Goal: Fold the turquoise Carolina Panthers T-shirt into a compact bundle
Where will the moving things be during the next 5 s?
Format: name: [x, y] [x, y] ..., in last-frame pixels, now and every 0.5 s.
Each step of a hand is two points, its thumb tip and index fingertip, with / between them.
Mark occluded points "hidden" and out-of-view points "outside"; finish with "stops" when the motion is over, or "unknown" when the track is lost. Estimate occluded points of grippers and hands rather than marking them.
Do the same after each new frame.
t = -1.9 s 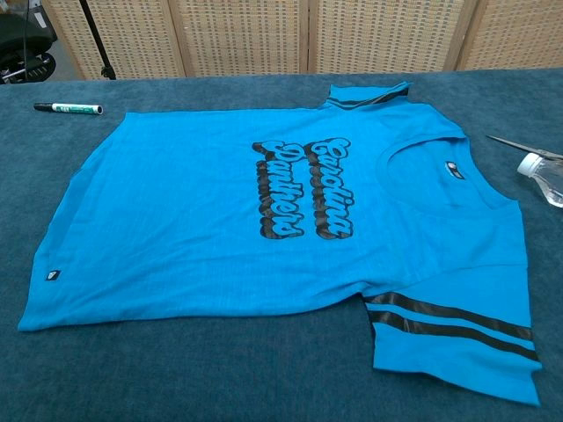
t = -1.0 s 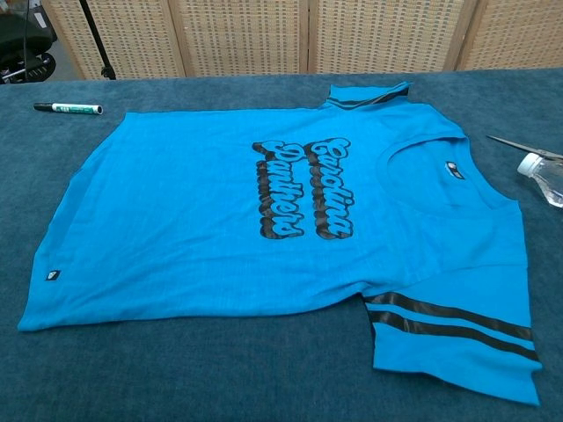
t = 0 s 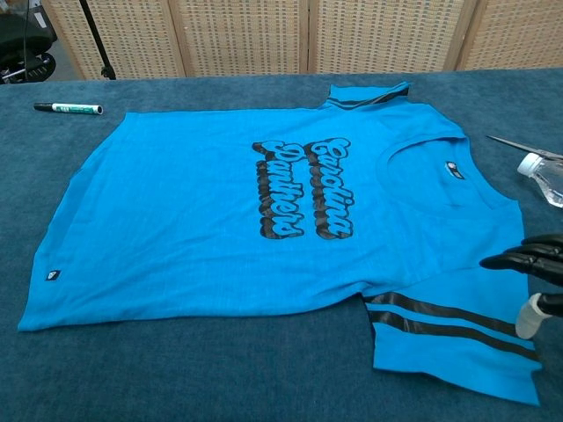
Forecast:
right robot hand: [561, 398]/[523, 336] [561, 402]/[493, 342] [556, 405]/[480, 348] [539, 396]/[467, 337] [525, 394]/[458, 338] [504, 381]/[451, 337] [483, 362]/[445, 337] [475, 356]/[463, 347] [472, 340]/[466, 334] [491, 317]/[484, 311] [517, 314]/[511, 307]

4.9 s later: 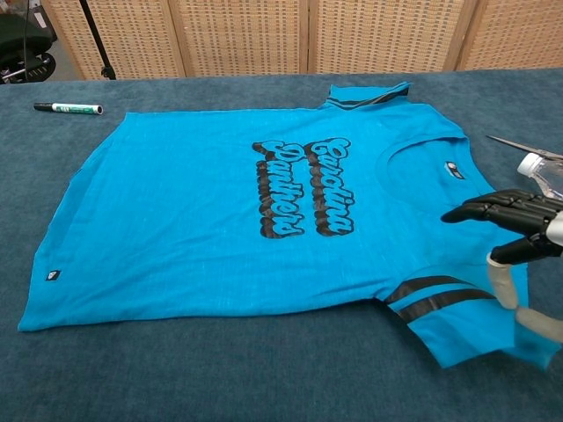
turquoise Carolina Panthers T-shirt: [292, 224] [292, 224] [292, 224] [292, 224] [292, 224] [292, 224] [292, 225] [292, 233] [293, 250] [291, 271] [286, 288]
left robot hand: outside [0, 320]/[29, 244] [7, 327]/[45, 250] [26, 331]/[67, 263] [40, 327]/[76, 279] [42, 315]/[73, 286] [38, 308]/[58, 292] [28, 310]/[41, 304] [11, 329]/[22, 327] [0, 367]/[3, 363] [0, 413]/[0, 409]
right robot hand: [517, 314]/[511, 307] [515, 313]/[509, 306] [515, 311]/[508, 304] [515, 309]/[509, 302] [516, 307]/[510, 300] [516, 307]/[510, 300] [519, 315]/[512, 307] [534, 341]/[529, 334] [561, 392]/[561, 385] [561, 420]/[561, 418] [561, 420]/[561, 420]

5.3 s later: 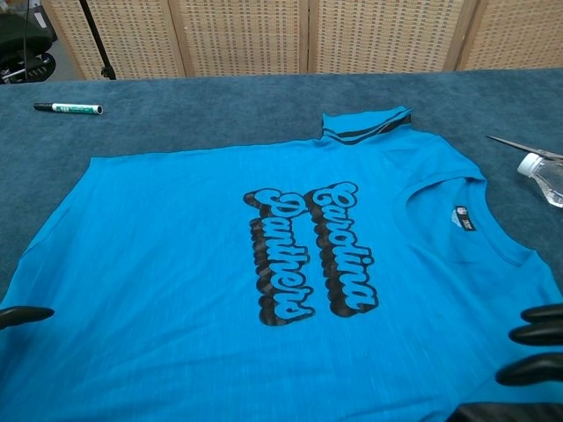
turquoise Carolina Panthers T-shirt: [285, 291] [285, 294] [285, 296] [288, 291] [293, 264] [289, 231] [278, 216] [278, 201] [287, 190] stops
left robot hand: [0, 420]/[0, 420] [0, 420]/[0, 420] [0, 420]/[0, 420] [0, 373]/[0, 371] [0, 262]/[5, 257] [15, 189]/[27, 186] [53, 158]/[64, 153] [83, 144]/[92, 139] [99, 142]/[106, 136] [109, 154]/[121, 119] [102, 149]/[111, 95]
right robot hand: [561, 420]/[561, 420] [561, 420]/[561, 420] [561, 420]/[561, 420] [561, 375]/[561, 371] [541, 256]/[538, 248] [490, 159]/[482, 153] [449, 107]/[442, 101] [426, 81]/[421, 75] [425, 71]/[421, 64] [431, 88]/[425, 82] [434, 94]/[428, 85]

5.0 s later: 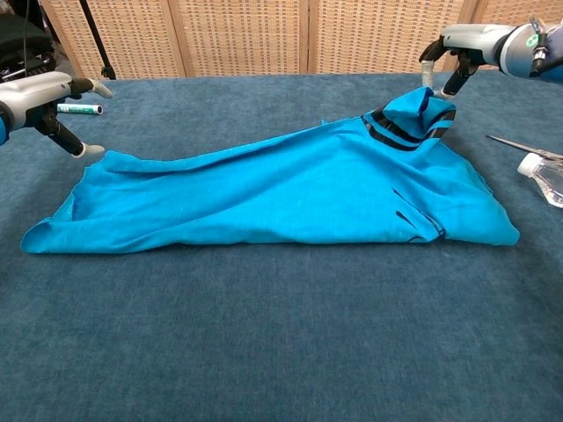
left robot hand: [103, 149]/[111, 96] [96, 144]/[108, 88] [96, 130]/[117, 70] [67, 148]/[102, 88] [11, 218]/[58, 150] [6, 251]/[55, 182] [19, 261]/[63, 200] [33, 263]/[73, 210] [45, 264]/[80, 222] [47, 253]/[66, 231] [43, 240]/[53, 229]
right robot hand: [434, 94]/[428, 88] [440, 99]/[428, 47] [480, 100]/[459, 36] [561, 101]/[544, 38] outside outside outside outside outside outside outside

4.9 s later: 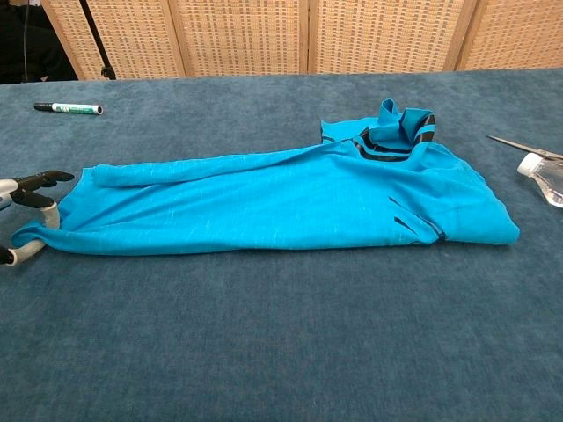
turquoise Carolina Panthers T-shirt: [283, 196] [282, 195] [224, 200] [177, 204] [125, 205] [112, 205] [131, 200] [161, 185] [178, 200] [183, 208] [188, 209]
left robot hand: [43, 242]/[54, 230] [40, 228]/[49, 217] [0, 207]/[0, 196] outside outside outside outside [112, 49]/[129, 41] [169, 126]/[189, 119] [225, 193]/[244, 184] [236, 229]/[318, 150]

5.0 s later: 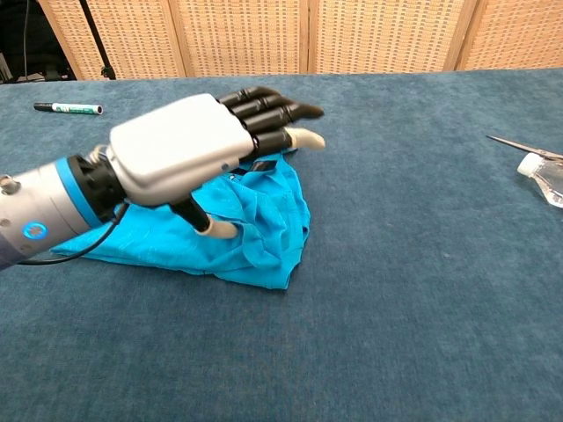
left robot hand: [236, 231]/[323, 146] [169, 207]/[229, 125] [166, 210]/[206, 158] [179, 206]/[207, 176] [188, 204]/[203, 188] [190, 197]/[195, 191] [201, 175]/[206, 170] [239, 146]/[245, 142] [269, 150]/[278, 142] [285, 163]/[336, 92] [267, 161]/[317, 83]

